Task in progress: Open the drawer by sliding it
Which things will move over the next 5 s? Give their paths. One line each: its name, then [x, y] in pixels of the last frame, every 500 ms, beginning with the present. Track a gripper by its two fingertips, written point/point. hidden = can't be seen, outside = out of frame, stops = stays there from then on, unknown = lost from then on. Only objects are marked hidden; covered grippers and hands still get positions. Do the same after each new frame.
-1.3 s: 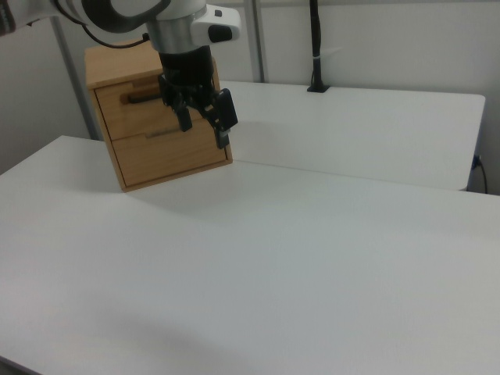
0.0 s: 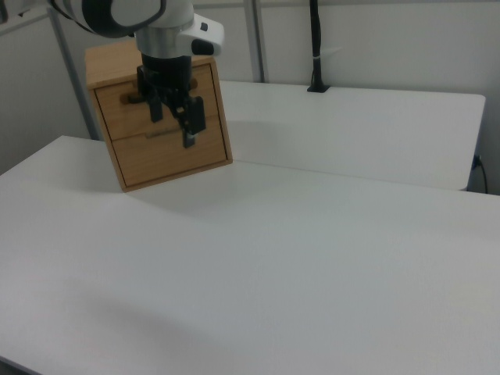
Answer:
wooden drawer with dark handle: [152, 90] [152, 90] [152, 90] [152, 90] [152, 90] [152, 90] [152, 92] [155, 97] [158, 103] [160, 109] [162, 114]
gripper: [188, 145]/[159, 121] [170, 141]/[151, 113] [166, 121]/[154, 91] [177, 115]/[168, 85] [178, 114]/[167, 84] [165, 119]/[154, 92] [160, 106]/[158, 101] [162, 104]/[161, 102] [168, 120]/[167, 118] [171, 135]/[170, 133] [171, 144]/[168, 133]

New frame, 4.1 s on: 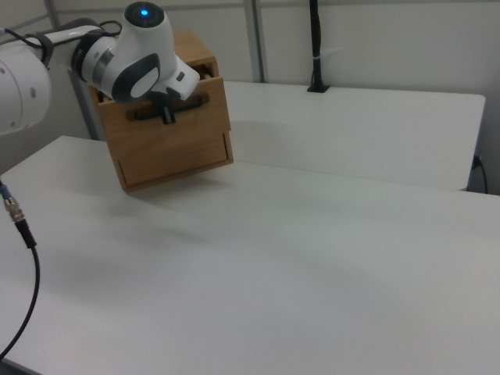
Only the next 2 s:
wooden drawer with dark handle: [158, 104] [160, 109] [162, 115] [165, 120] [165, 120]
gripper: [168, 122]/[168, 120] [171, 137]/[170, 135] [171, 145]/[166, 131] [180, 149]/[162, 123] [199, 167]/[169, 154]

